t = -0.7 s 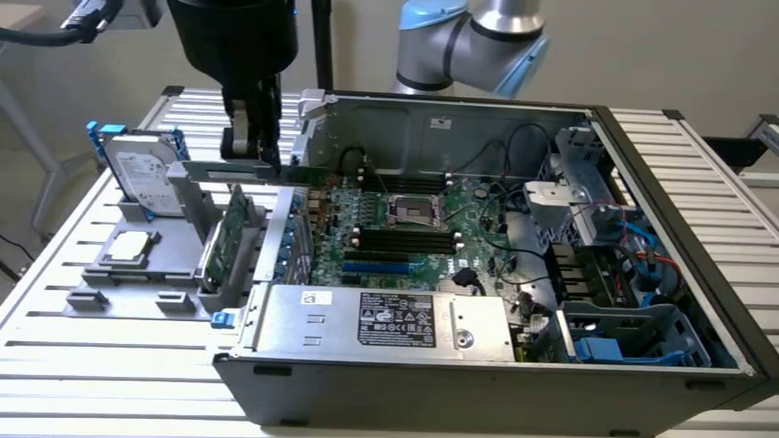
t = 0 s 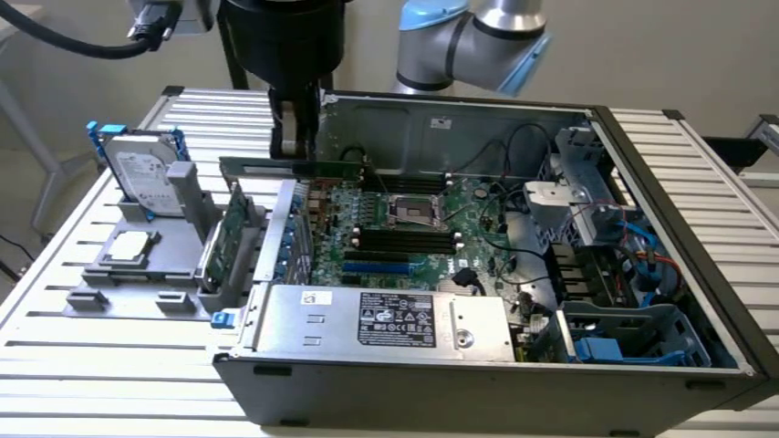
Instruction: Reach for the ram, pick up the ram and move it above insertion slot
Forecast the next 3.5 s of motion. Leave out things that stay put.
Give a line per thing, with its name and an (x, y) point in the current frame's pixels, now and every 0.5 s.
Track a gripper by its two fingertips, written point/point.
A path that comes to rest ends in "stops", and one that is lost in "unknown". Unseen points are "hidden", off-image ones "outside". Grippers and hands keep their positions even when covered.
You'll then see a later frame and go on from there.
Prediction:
green RAM module: (291, 169) (315, 168) (335, 164) (348, 156) (362, 148) (376, 145) (389, 143) (399, 140)
gripper: (312, 169)/(312, 172) (336, 169)/(336, 171) (357, 166)/(357, 168) (368, 156)/(369, 159) (380, 150)/(380, 152) (394, 148)/(394, 150) (405, 145)/(406, 147) (415, 142)/(415, 144)

